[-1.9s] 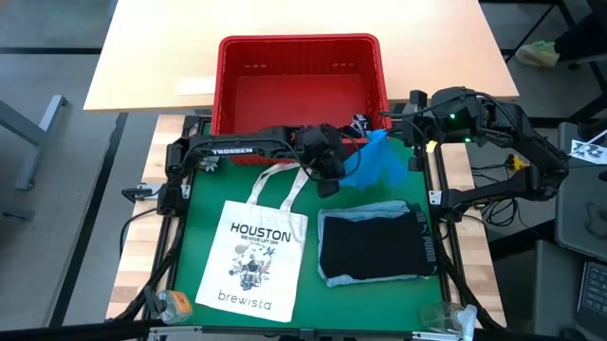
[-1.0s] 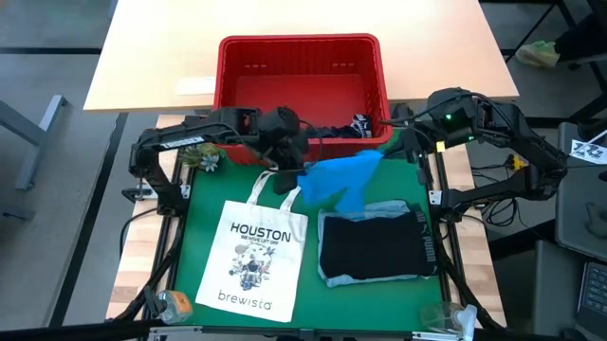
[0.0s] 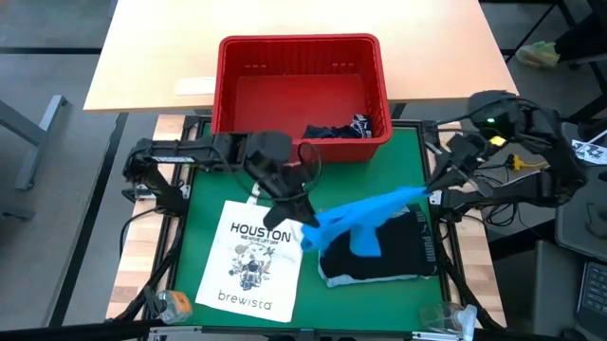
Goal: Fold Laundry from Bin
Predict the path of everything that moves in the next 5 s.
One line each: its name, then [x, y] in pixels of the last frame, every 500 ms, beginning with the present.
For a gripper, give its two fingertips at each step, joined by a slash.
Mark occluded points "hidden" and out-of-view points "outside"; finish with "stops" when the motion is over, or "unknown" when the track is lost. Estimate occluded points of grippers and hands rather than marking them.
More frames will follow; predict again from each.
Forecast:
bright blue cloth: [358, 221] [379, 237] [392, 247] [395, 244] [400, 251] [390, 245] [375, 235] [360, 225] stops
robot's left gripper: [316, 226]/[316, 227] [339, 257]/[339, 257] [357, 275]/[357, 276] [364, 275]/[364, 276] [367, 282]/[367, 282] [357, 290]/[357, 290] [328, 246]/[328, 247] [319, 207]/[319, 207] [319, 210]/[319, 211] [320, 207]/[321, 208] [320, 200]/[322, 204]
robot's right gripper: [422, 193]/[422, 192] [443, 192]/[442, 192] [449, 202]/[449, 201] [451, 200]/[451, 199] [457, 200]/[457, 200] [437, 205]/[437, 204] [412, 191]/[412, 191] [396, 173]/[396, 172] [392, 175]/[392, 175] [392, 171]/[392, 170] [393, 174]/[392, 167]

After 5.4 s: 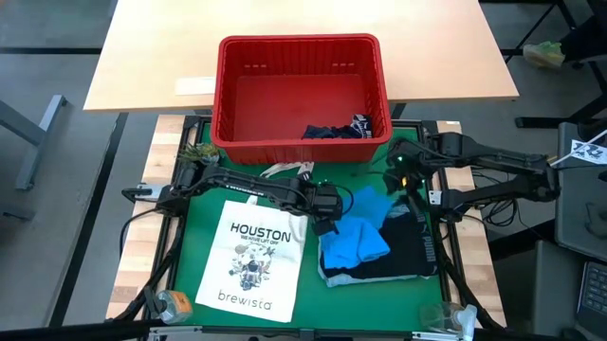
robot's left gripper: [319, 197]/[323, 206] [320, 200]/[324, 209] [321, 201]/[325, 210] [321, 202]/[325, 211] [321, 202]/[325, 212] [321, 202]/[325, 212] [322, 215]/[325, 225] [338, 244]/[337, 255] [339, 244]/[339, 254] [335, 246]/[336, 257] [337, 248]/[337, 259]
robot's right gripper: [392, 206]/[387, 195] [390, 240]/[382, 229] [393, 261]/[384, 252] [386, 254]/[379, 245] [385, 252]/[378, 243] [395, 236]/[394, 235] [409, 224]/[408, 223] [415, 222]/[414, 221] [415, 222]/[414, 221] [421, 229]/[413, 221] [407, 253]/[400, 243]

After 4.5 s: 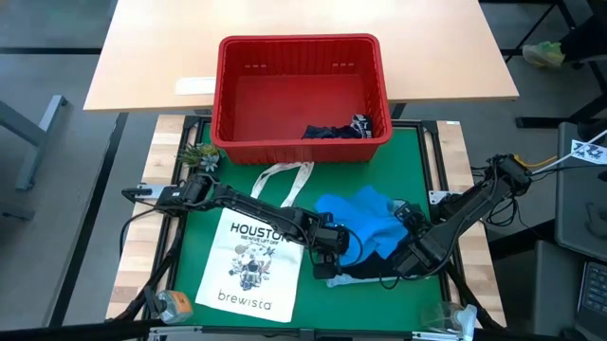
bright blue cloth: [361, 224] [362, 224] [362, 224] [362, 224] [362, 224] [362, 224] [363, 226] [367, 237] stops
robot's left gripper: [335, 246]/[336, 257] [337, 248]/[337, 259] [337, 249]/[337, 259] [337, 249]/[337, 259] [337, 249]/[337, 259] [337, 249]/[337, 259] [337, 250]/[337, 261] [332, 267]/[332, 278] [341, 270]/[340, 281] [344, 259]/[343, 270] [343, 257]/[343, 268]
robot's right gripper: [421, 229]/[413, 221] [407, 253]/[400, 243] [392, 256]/[385, 247] [387, 252]/[381, 243] [377, 253]/[372, 244] [375, 251]/[374, 250] [399, 261]/[399, 261] [416, 277]/[416, 277] [416, 277]/[414, 275] [421, 264]/[416, 256] [419, 245]/[414, 236]

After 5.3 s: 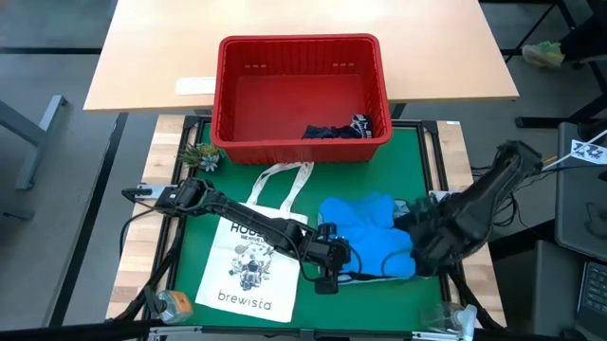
robot's left gripper: [343, 258]/[343, 269] [343, 258]/[343, 269] [343, 258]/[343, 269] [343, 258]/[343, 269] [335, 261]/[336, 272] [336, 261]/[336, 271] [338, 239]/[338, 250] [333, 196]/[336, 205] [329, 191]/[337, 200] [327, 197]/[334, 206] [336, 206]/[336, 207]
robot's right gripper: [423, 235]/[420, 226] [414, 244]/[413, 235] [413, 242]/[412, 233] [412, 240]/[411, 239] [416, 226]/[416, 225] [417, 228]/[417, 224] [418, 233]/[418, 222] [409, 225]/[409, 213] stops

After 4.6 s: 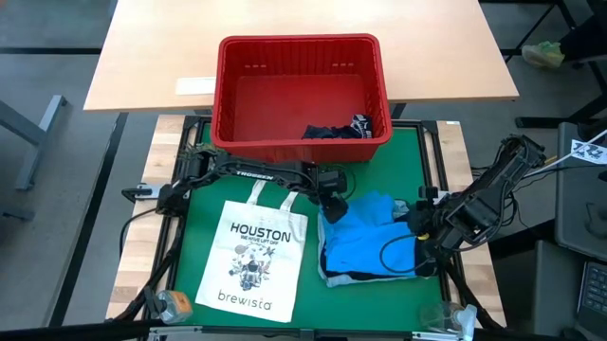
robot's left gripper: [329, 197]/[335, 206] [338, 207]/[338, 207] [345, 226]/[345, 227] [345, 243]/[345, 243] [343, 255]/[343, 256] [343, 273]/[343, 273] [342, 273]/[342, 280] [339, 271]/[338, 280] [320, 263]/[319, 272] [322, 251]/[321, 260] [323, 242]/[323, 251]
robot's right gripper: [408, 226]/[407, 214] [405, 222]/[405, 210] [390, 221]/[389, 210] [377, 206]/[375, 195] [375, 217]/[370, 207] [369, 221]/[364, 211] [366, 222]/[360, 211] [355, 222]/[350, 211] [345, 216]/[340, 205] [344, 220]/[337, 211] [342, 219]/[334, 212]

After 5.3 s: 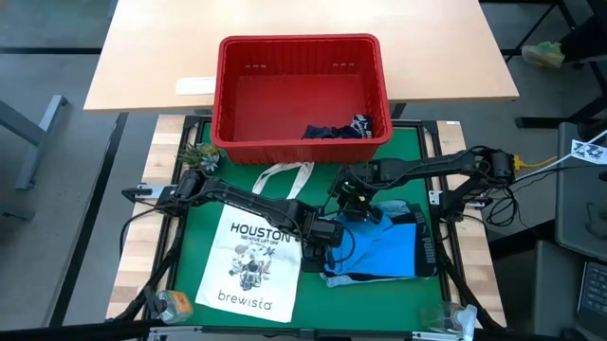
robot's left gripper: [323, 240]/[323, 249] [323, 235]/[323, 244] [323, 227]/[324, 236] [312, 217]/[313, 225] [301, 208]/[301, 216] [299, 202]/[299, 210] [301, 201]/[301, 210] [308, 203]/[308, 211] [326, 204]/[328, 212] [308, 200]/[310, 207] [283, 185]/[285, 188]
robot's right gripper: [346, 220]/[338, 215] [343, 218]/[342, 218] [348, 213]/[347, 212] [346, 206]/[341, 202] [345, 222]/[337, 216] [345, 231]/[338, 227] [344, 220]/[343, 219] [346, 208]/[345, 208] [352, 209]/[352, 209] stops

